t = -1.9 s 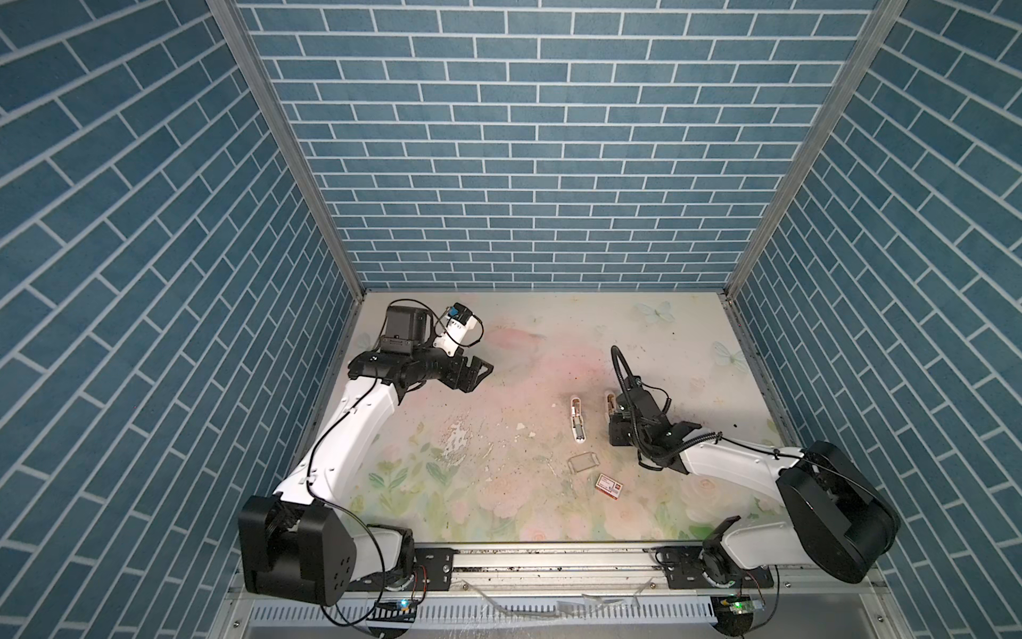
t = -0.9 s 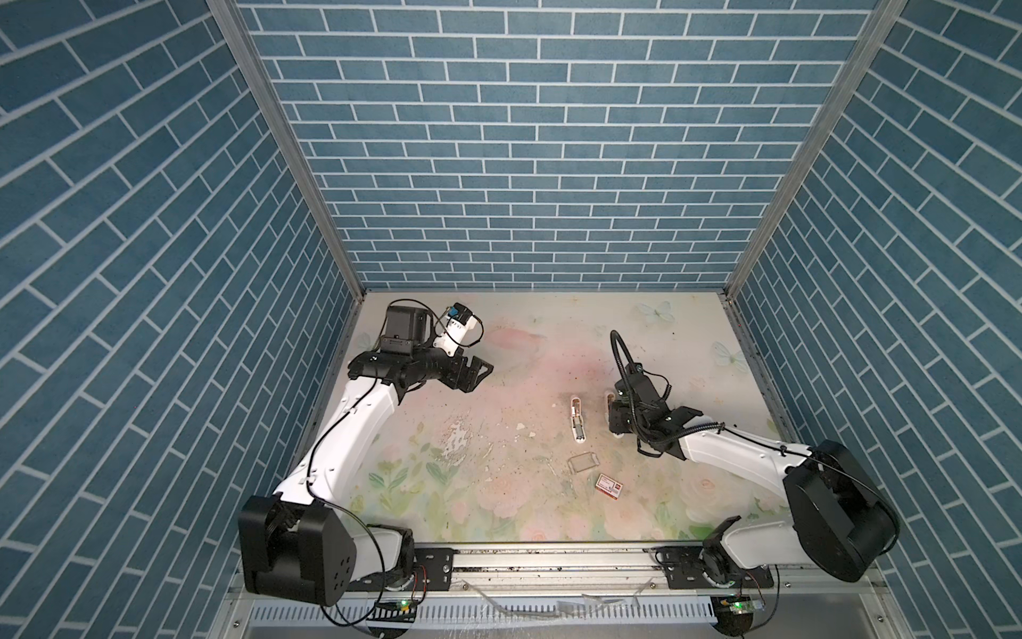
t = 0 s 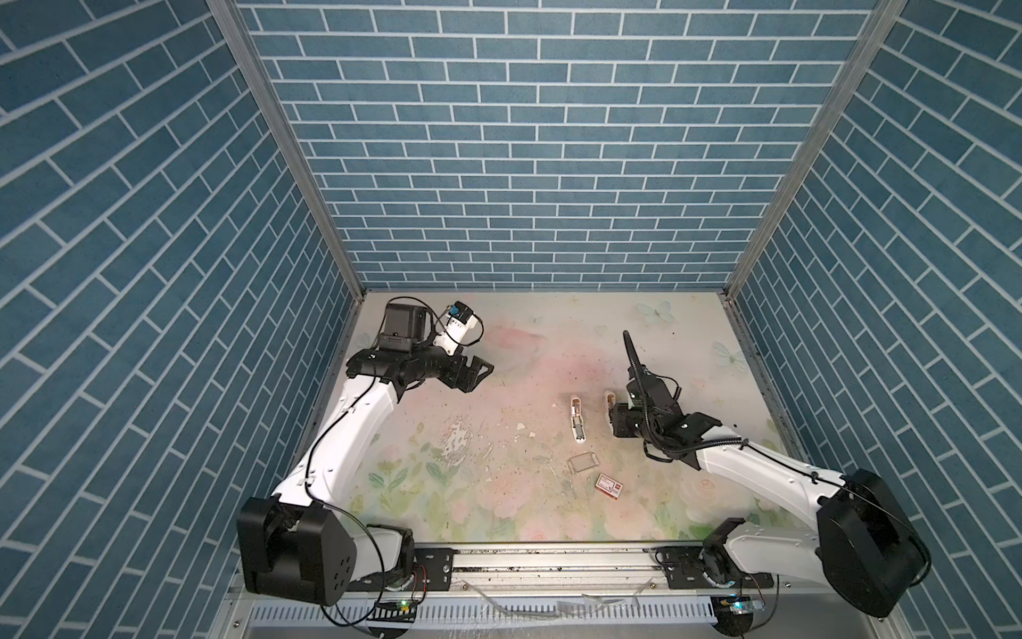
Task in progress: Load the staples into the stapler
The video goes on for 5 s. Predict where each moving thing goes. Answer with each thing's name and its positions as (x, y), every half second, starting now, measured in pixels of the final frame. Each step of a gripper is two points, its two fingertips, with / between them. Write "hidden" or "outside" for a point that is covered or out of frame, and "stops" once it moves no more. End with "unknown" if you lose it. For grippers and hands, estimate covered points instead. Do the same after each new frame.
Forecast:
pink mini stapler: (577, 419) (577, 419) (577, 419) hidden hidden (546, 417) stops
robot's left gripper: (463, 350)/(492, 368) (469, 339)/(494, 367) (474, 348)/(497, 375) (474, 352)/(497, 378) (474, 354)/(497, 380) (464, 354)/(488, 379) (459, 353)/(485, 377) (462, 351)/(486, 374) (466, 349)/(489, 373) (471, 354)/(493, 379) (475, 363)/(495, 389)
robot's right gripper: (610, 413)/(623, 413) (583, 423)/(599, 421) (574, 429)/(590, 426) (570, 430)/(585, 427) (568, 431)/(578, 428) (544, 431)/(553, 426) (541, 435)/(554, 426) (548, 452)/(555, 450) (542, 444)/(548, 443) (546, 437)/(552, 437) (551, 436)/(557, 435)

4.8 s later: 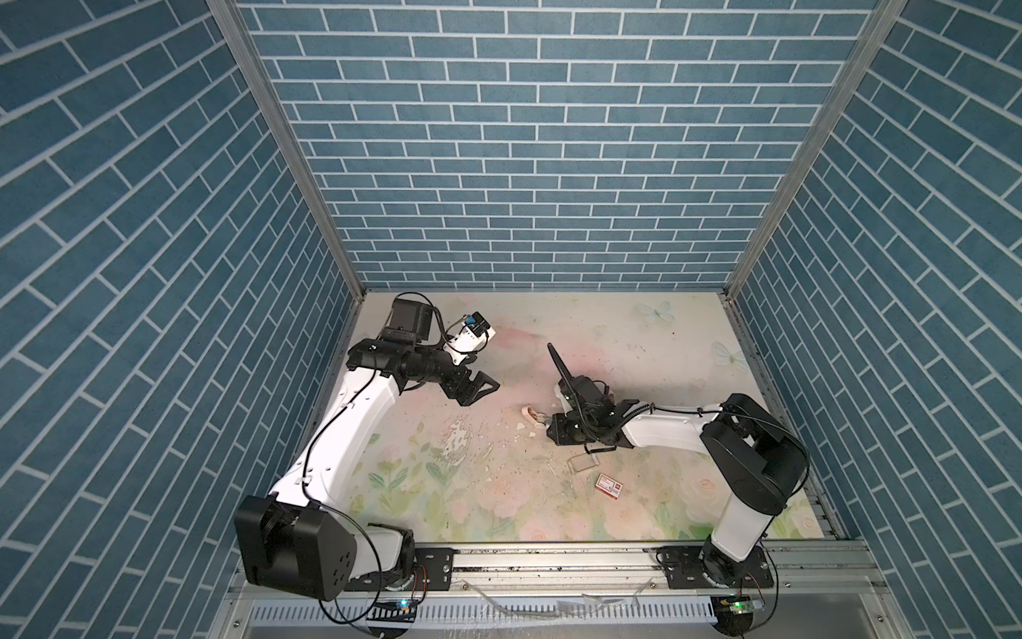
robot's left gripper: (476, 360)/(497, 387) (475, 376)/(491, 403) (489, 391)/(498, 414) (497, 401)/(504, 419) (499, 400)/(505, 418) (499, 404)/(504, 420) (508, 411)/(512, 422) (514, 414)/(516, 421) (523, 412)/(525, 418) (529, 412)/(530, 418) (531, 403)/(535, 415)
robot's right gripper: (548, 433)/(554, 433) (569, 433)/(575, 433) (565, 424)/(571, 425) (560, 424)/(566, 425) (556, 421)/(561, 422) (551, 419)/(556, 420) stops

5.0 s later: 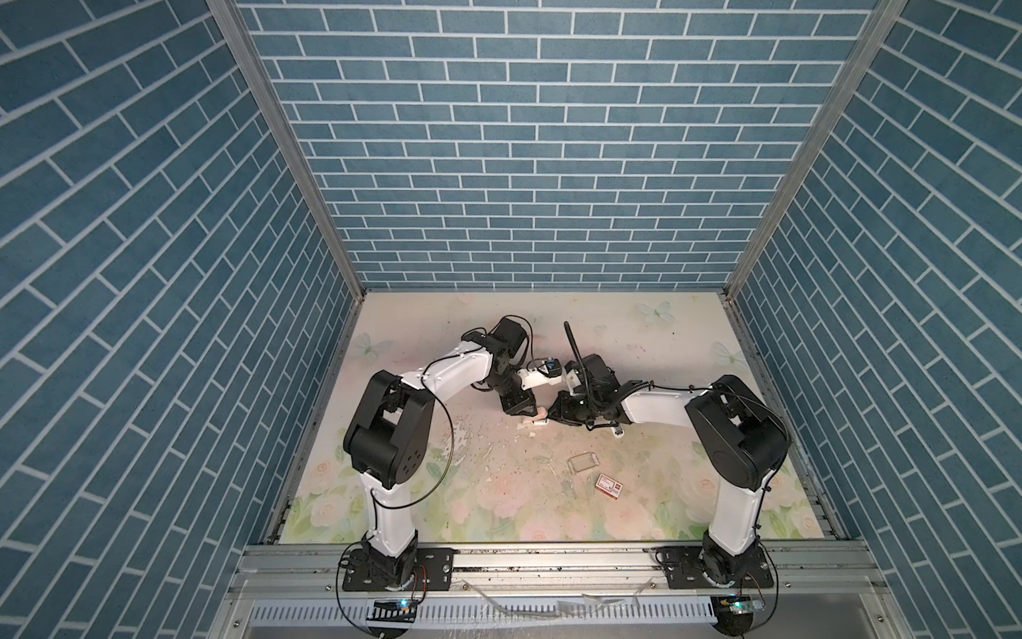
robot's right gripper: (547, 414)/(551, 415) (556, 405)/(561, 406) (595, 392)/(600, 394) (626, 424)/(631, 426) (628, 425)/(633, 427) stops

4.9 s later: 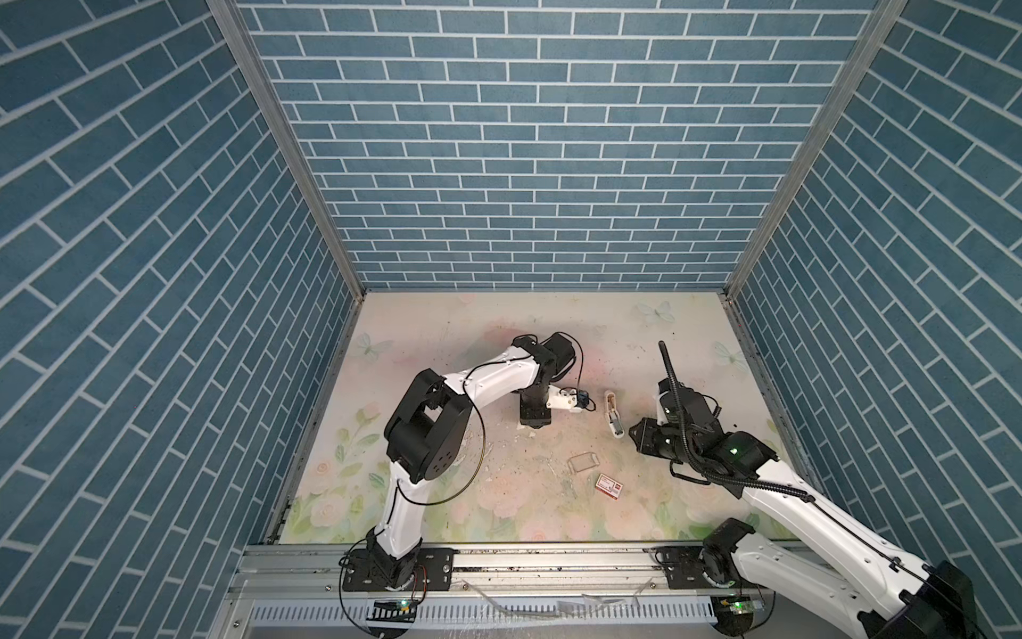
robot's left gripper: (536, 408)/(536, 427) (531, 389)/(533, 412) (538, 380)/(542, 406) (542, 379)/(548, 405) (543, 380)/(548, 406) (543, 384)/(548, 410) stops
robot's right gripper: (630, 431)/(636, 432) (611, 436)/(617, 438) (603, 434)/(608, 436) (612, 434)/(618, 436) (617, 426)/(622, 428) (630, 420)/(637, 424) stops

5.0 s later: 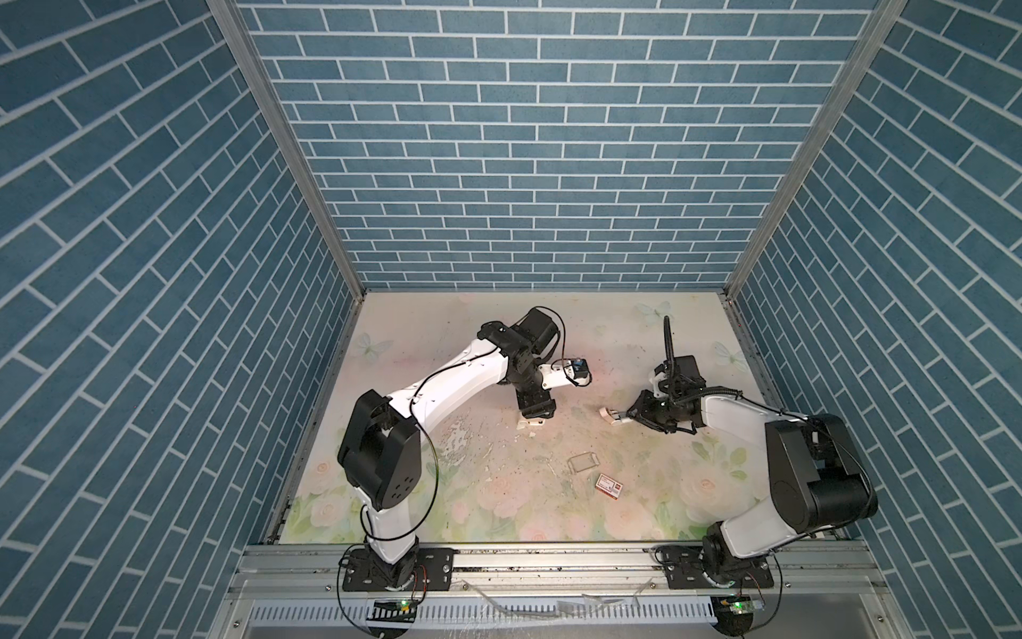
robot's left gripper: (544, 391)/(549, 416) (544, 391)/(549, 416) (544, 391)/(550, 416) (548, 389)/(555, 414) (577, 384)/(580, 409) (586, 396)/(587, 418) (590, 400)/(591, 419) (591, 400)/(592, 416) (589, 404)/(590, 419) (586, 410)/(587, 422) (580, 412)/(580, 424)

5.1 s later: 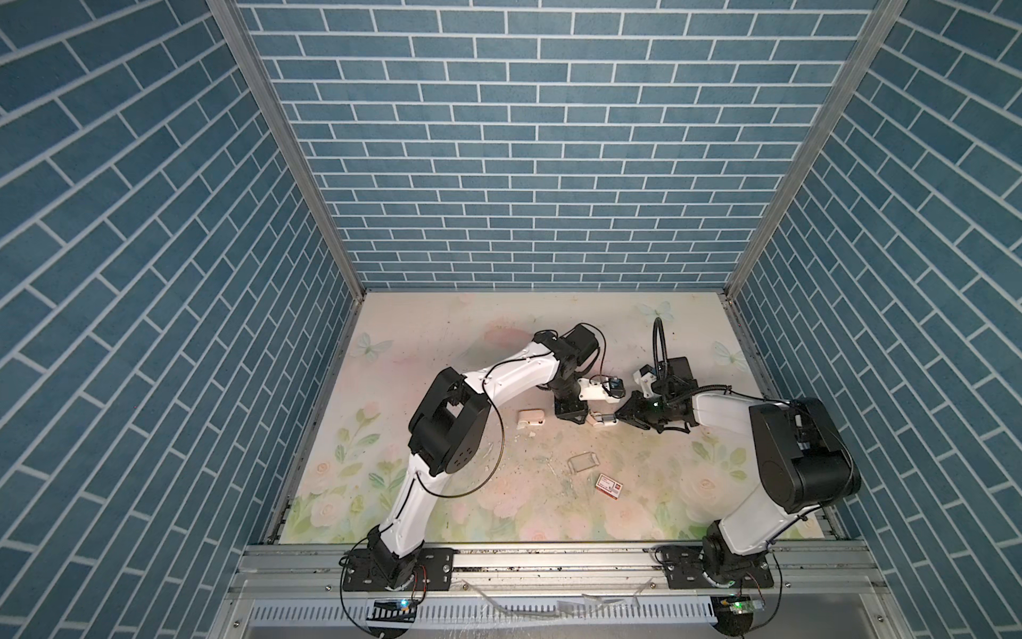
robot's left gripper: (580, 410)/(581, 423) (584, 408)/(585, 420) (585, 410)/(586, 418) (586, 408)/(587, 416) (587, 407)/(588, 415) (592, 405)/(592, 413) (603, 405)/(604, 413) (604, 407)/(605, 415) (613, 408)/(614, 416) stops
robot's right gripper: (614, 416)/(617, 417) (614, 415)/(617, 416) (613, 414)/(617, 416) (615, 415)/(619, 417) (617, 418)/(621, 420) (616, 419)/(618, 420) (621, 418)/(624, 419) (632, 418)/(634, 419) (664, 416)/(667, 418) (676, 419)/(679, 422) (681, 427)/(684, 429)

